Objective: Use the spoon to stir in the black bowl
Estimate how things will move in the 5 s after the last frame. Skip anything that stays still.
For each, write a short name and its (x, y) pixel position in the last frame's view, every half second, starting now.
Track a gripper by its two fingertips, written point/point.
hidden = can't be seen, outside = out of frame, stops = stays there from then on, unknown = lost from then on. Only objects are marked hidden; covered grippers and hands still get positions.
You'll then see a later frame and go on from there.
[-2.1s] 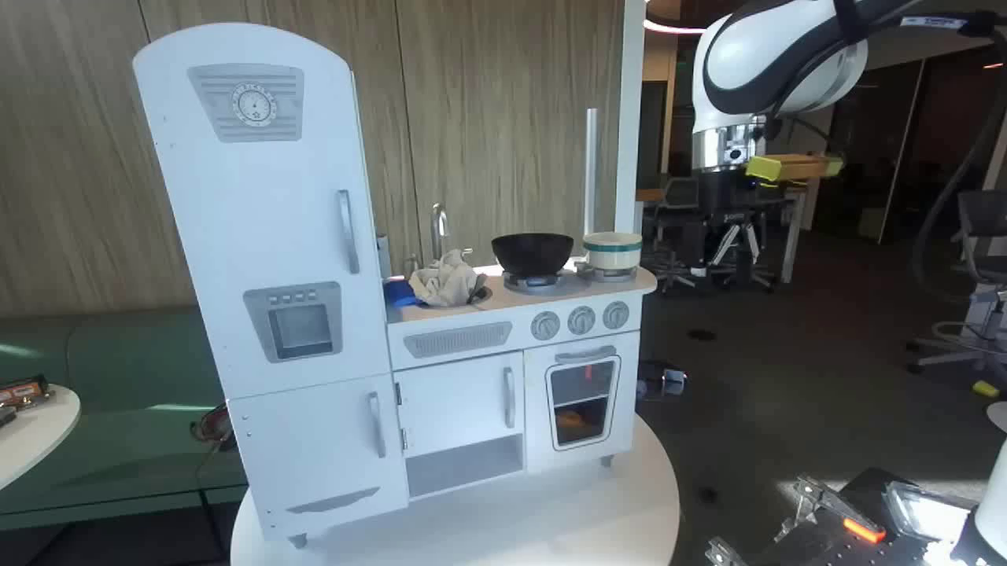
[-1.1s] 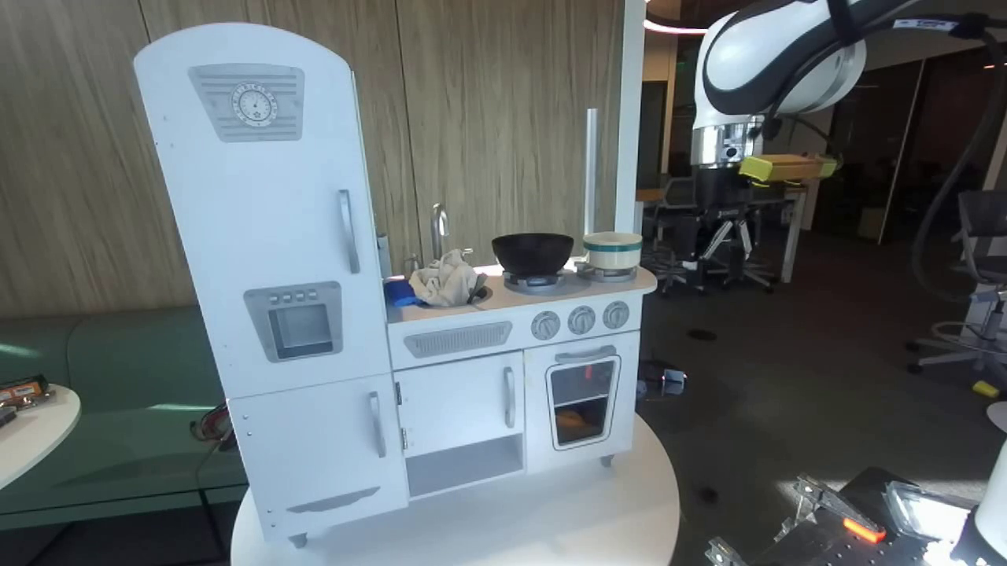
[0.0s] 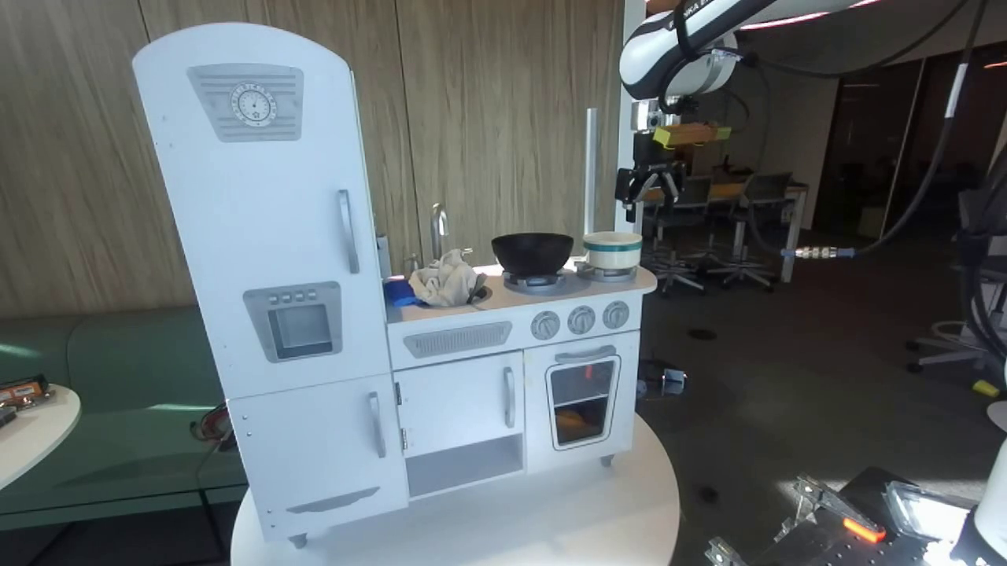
white pot with teal stripe: (612, 252) (612, 252) (611, 252) (611, 252) (609, 246) (605, 224) (600, 203) (579, 181) (544, 178) (512, 189) (504, 170)
small brown food piece: hidden hidden hidden hidden hidden hidden hidden hidden (552, 184) (520, 205) (511, 189)
gripper: (667, 216)/(633, 223) (658, 225)/(629, 233) (644, 228)/(617, 236) (631, 238)/(613, 241) (621, 242)/(618, 242) (628, 238)/(627, 239) (638, 197)/(636, 198) (598, 151)/(596, 153) (558, 144)/(557, 146) (521, 164)/(521, 166) (507, 138)/(506, 140)

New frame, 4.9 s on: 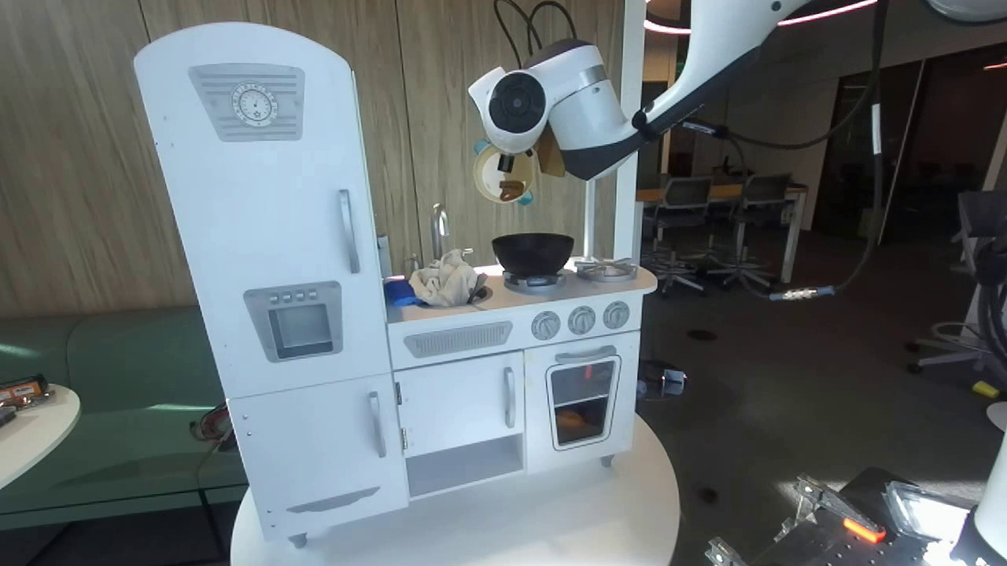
white pot with teal stripe: (503, 173) (511, 154) (535, 150) (559, 162) (595, 141) (626, 179) (617, 219) (618, 239) (613, 245) (606, 250) (606, 250)
gripper: (509, 142)/(508, 144) (513, 119)/(512, 122) (532, 115)/(531, 117) (566, 128)/(565, 130) (614, 110)/(613, 112) (652, 159)/(650, 160) (643, 204)/(641, 205) (643, 224)/(642, 225) (637, 230)/(635, 231) (634, 230)/(621, 234) (640, 201)/(609, 211)

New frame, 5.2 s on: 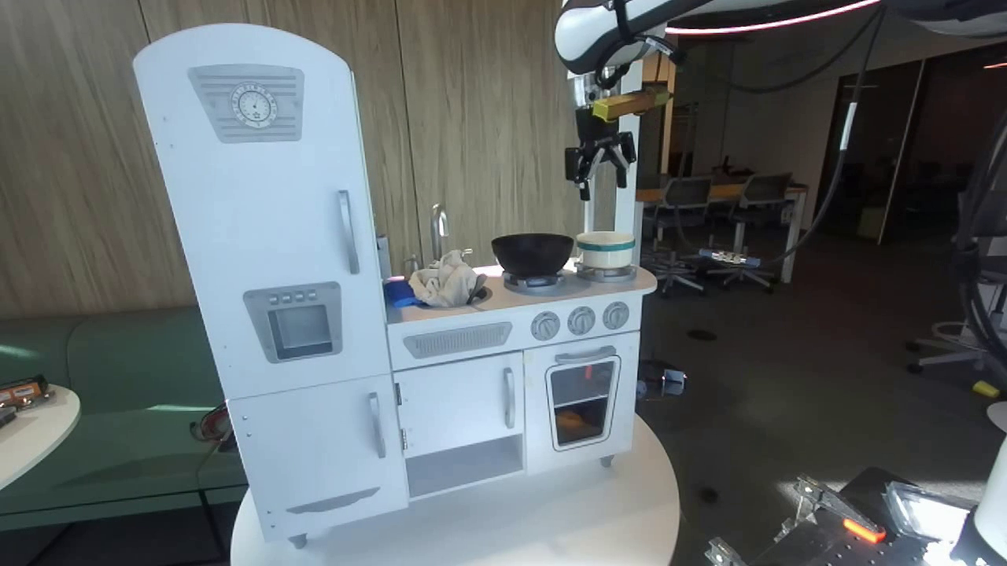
metal spoon: (470, 297) (470, 297) (470, 297) (470, 297) (470, 297) (470, 297) (470, 296) (470, 294) (469, 292) (462, 266) (474, 209)
gripper: (623, 187)/(590, 200) (563, 198)/(536, 213) (541, 241)/(531, 261) (506, 261)/(509, 286) (482, 251)/(485, 276) (492, 253)/(495, 277) (496, 267)/(500, 289) (500, 279)/(502, 290) (502, 282)/(502, 283) (494, 252)/(494, 254) (504, 198)/(504, 200)

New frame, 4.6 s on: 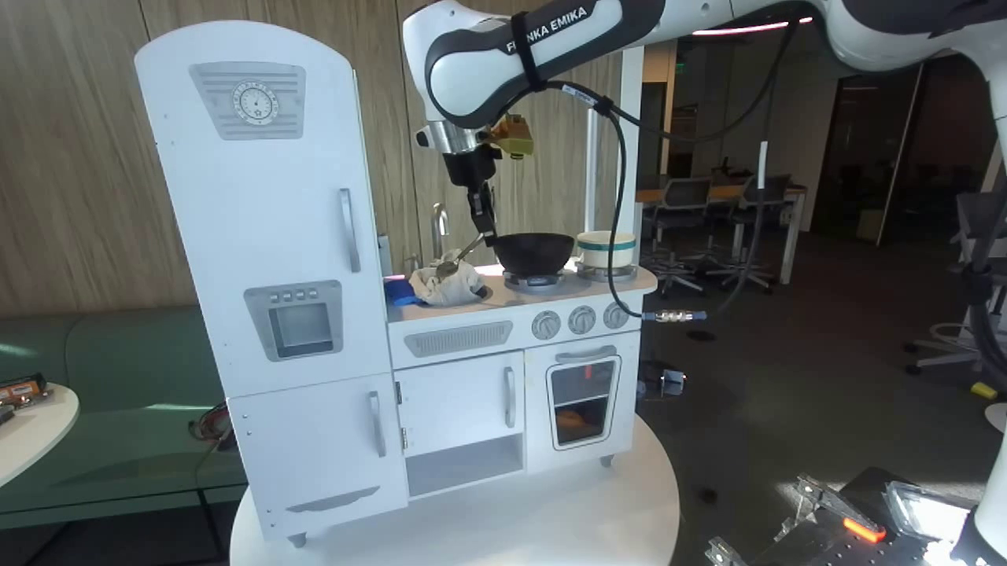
metal spoon: (459, 258) (482, 199) (557, 171) (562, 198) (561, 222) (546, 230) (535, 230) (532, 231) (543, 233) (558, 235) (562, 237)
gripper: (493, 242)/(494, 244) (510, 187)/(510, 189) (583, 157)/(582, 158) (607, 176)/(606, 178) (587, 200)/(586, 201) (570, 207)/(569, 209) (571, 215)/(570, 216) (556, 213)/(555, 214) (568, 220)/(567, 220) (586, 218)/(585, 218) (588, 219)/(586, 220)

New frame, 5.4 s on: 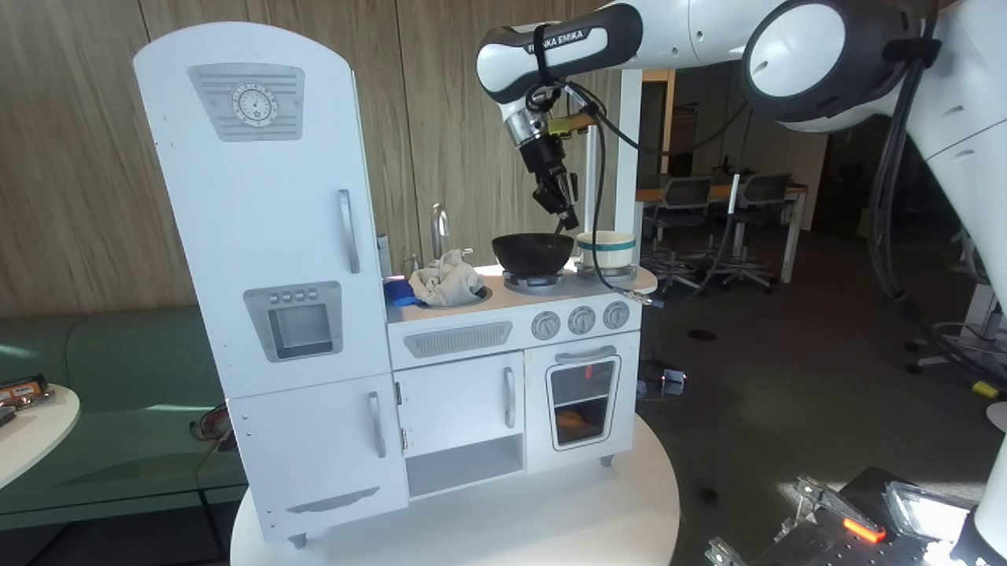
metal spoon: (554, 242) (533, 238) (543, 235) (554, 236) (556, 236) (540, 227) (513, 215) (485, 217) (482, 251) (479, 281) (475, 286)
gripper: (576, 226)/(574, 228) (557, 225)/(555, 226) (565, 217)/(564, 218) (579, 221)/(578, 222) (577, 218)/(576, 220) (569, 211)/(568, 212) (541, 191)/(540, 192) (518, 198)/(517, 198) (518, 235)/(518, 236) (512, 264)/(511, 265) (506, 268)/(505, 269)

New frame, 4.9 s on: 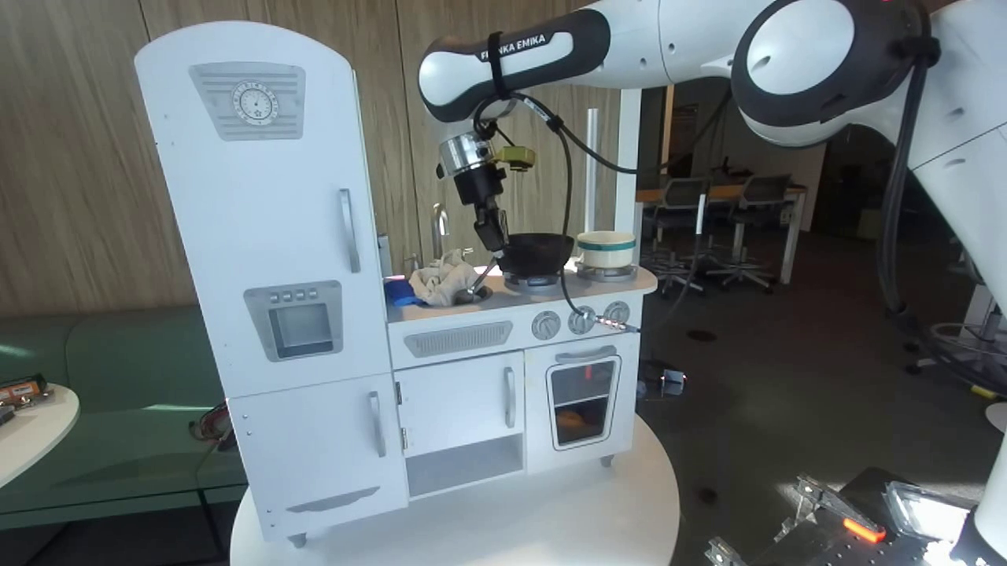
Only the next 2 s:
gripper: (509, 268)/(508, 268) (500, 273)/(499, 274) (496, 266)/(489, 274) (500, 209)/(479, 221) (548, 150)/(517, 158)

